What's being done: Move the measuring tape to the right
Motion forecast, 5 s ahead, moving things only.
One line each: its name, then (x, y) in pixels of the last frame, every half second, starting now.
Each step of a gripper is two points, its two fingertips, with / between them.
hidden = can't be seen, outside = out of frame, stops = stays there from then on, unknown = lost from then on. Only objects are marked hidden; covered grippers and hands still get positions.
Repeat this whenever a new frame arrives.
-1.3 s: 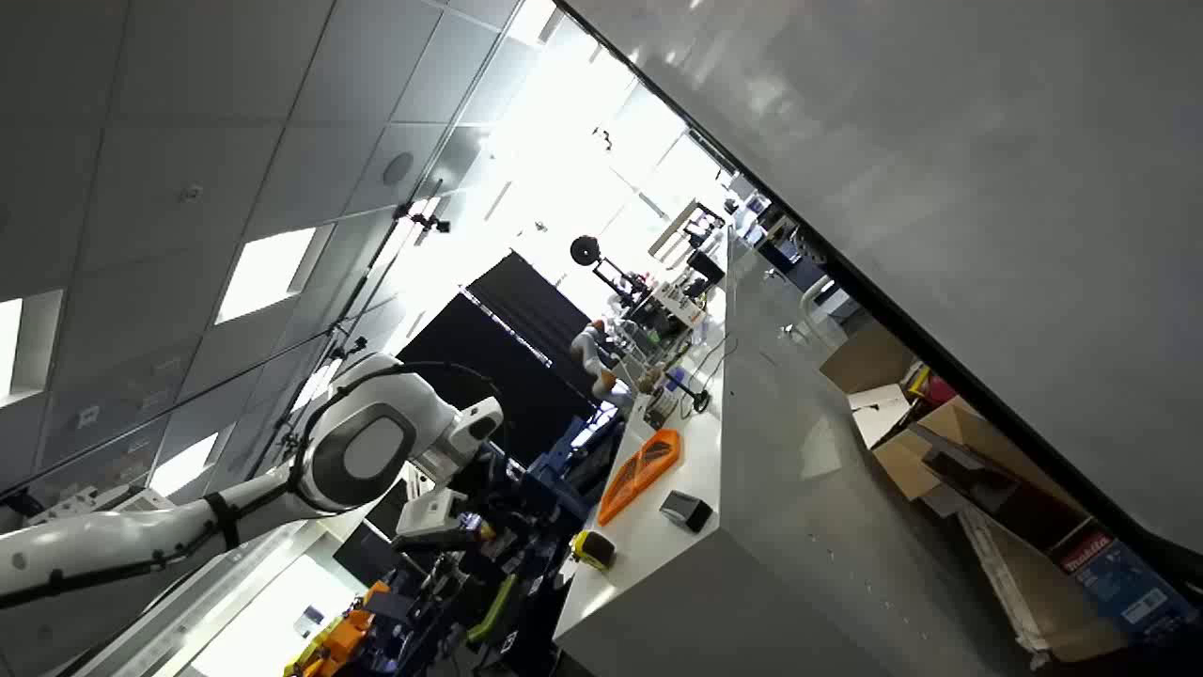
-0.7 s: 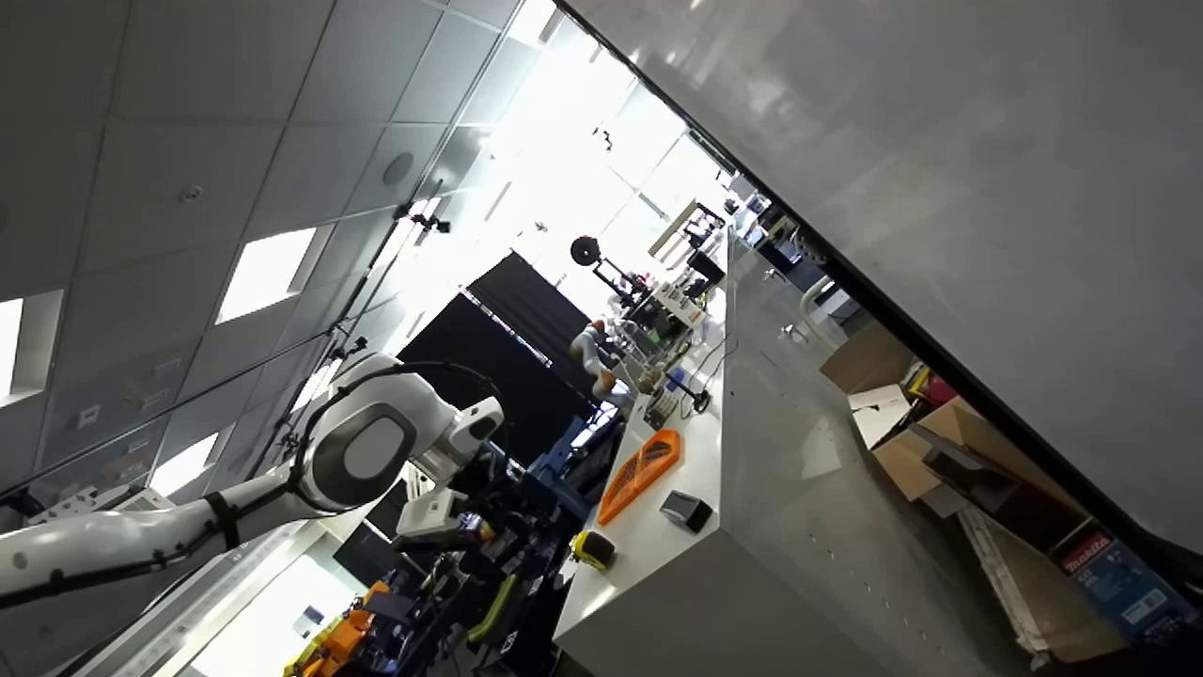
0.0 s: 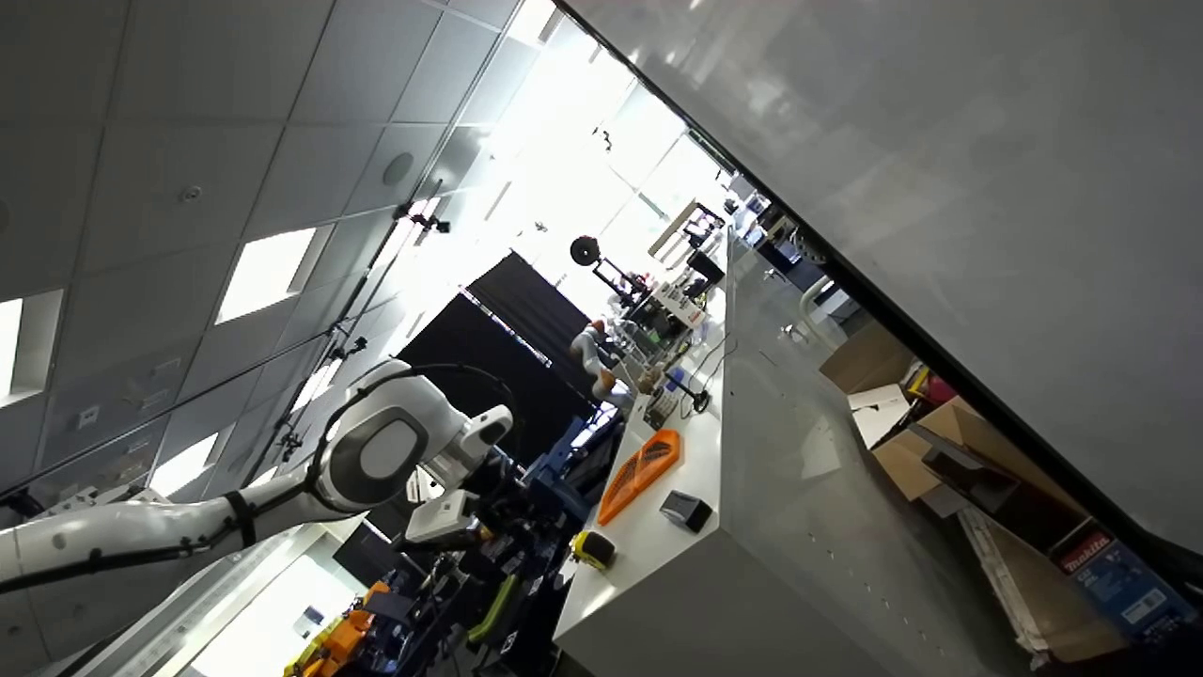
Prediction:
gripper: (571, 533)/(535, 542) (578, 547)/(540, 574) (576, 540)/(540, 581) (579, 537)/(544, 580) (592, 528)/(564, 573) (582, 523)/(562, 568) (586, 519)/(568, 563) (586, 516)/(569, 558) (592, 521)/(575, 562) (597, 527)/(579, 568) (598, 534)/(584, 565)

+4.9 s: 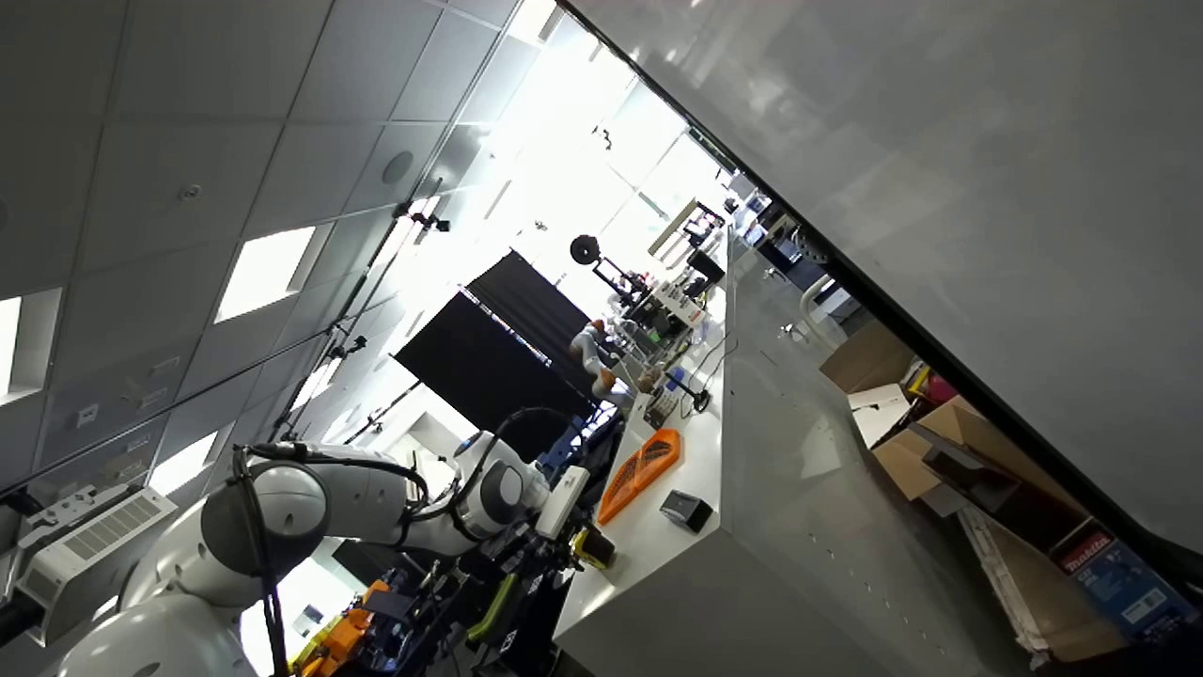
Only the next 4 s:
yellow and black measuring tape: (594, 547) (592, 543) (590, 530) (597, 495) (618, 474) (631, 479) (628, 491) (630, 497) (633, 502)
gripper: (598, 532)/(582, 566) (597, 538)/(586, 561) (594, 521)/(582, 544) (601, 480)/(589, 502) (625, 456)/(614, 474) (637, 470)/(625, 483) (634, 485)/(621, 496) (635, 493)/(621, 501) (638, 497)/(624, 505)

